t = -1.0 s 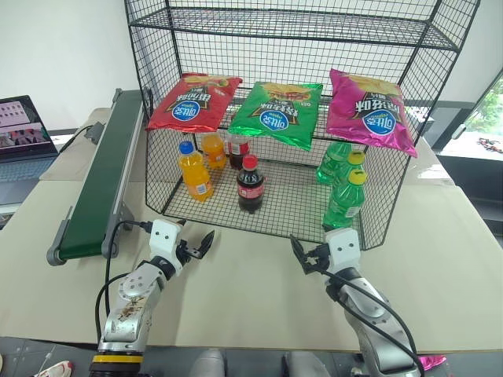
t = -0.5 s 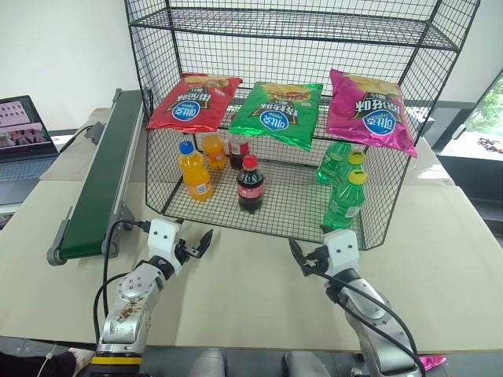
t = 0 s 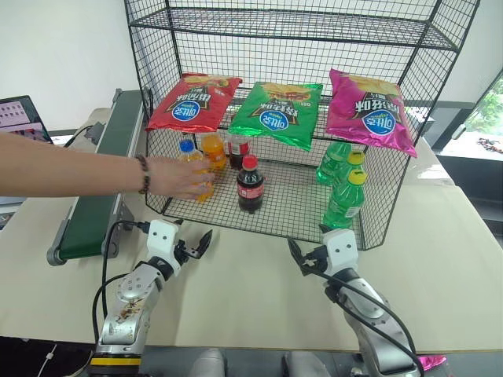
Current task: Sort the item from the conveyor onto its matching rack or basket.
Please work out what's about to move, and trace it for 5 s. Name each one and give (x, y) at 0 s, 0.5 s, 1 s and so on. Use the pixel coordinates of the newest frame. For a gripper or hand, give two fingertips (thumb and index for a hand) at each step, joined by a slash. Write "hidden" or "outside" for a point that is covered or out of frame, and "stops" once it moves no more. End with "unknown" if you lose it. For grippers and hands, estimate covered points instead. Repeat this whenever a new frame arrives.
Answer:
orange soda bottle with blue cap: (196, 171) (64, 69) (120, 75) (112, 89) (105, 103) (95, 123) (81, 150) (68, 176) (83, 191) (136, 188) (177, 177)
left gripper: (182, 219)/(212, 229) (181, 218)/(211, 229) (180, 218)/(210, 229) (121, 210)/(155, 213) (61, 201)/(100, 197) (35, 194)/(75, 186) (37, 189)/(77, 183) (39, 185)/(78, 179) (63, 182)/(96, 178) (117, 179)/(150, 179) (161, 165)/(188, 168)
right gripper: (287, 237)/(319, 225) (287, 235)/(319, 224) (287, 237)/(319, 225) (252, 227)/(275, 202) (218, 217)/(230, 178) (200, 208)/(208, 163) (198, 200)/(207, 155) (196, 193)/(205, 146) (205, 197)/(216, 154) (226, 208)/(241, 177) (228, 202)/(251, 176)
human hand: (186, 158)/(210, 163) (33, 60)/(74, 54) (112, 65)/(128, 66) outside outside outside outside outside outside outside outside

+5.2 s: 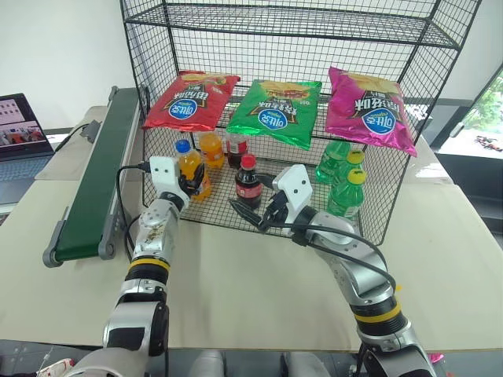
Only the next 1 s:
left gripper: (178, 159)/(203, 163) (177, 169)/(205, 173) (183, 221)/(212, 231)
right gripper: (229, 200)/(255, 175) (233, 197)/(259, 174) (273, 232)/(303, 218)

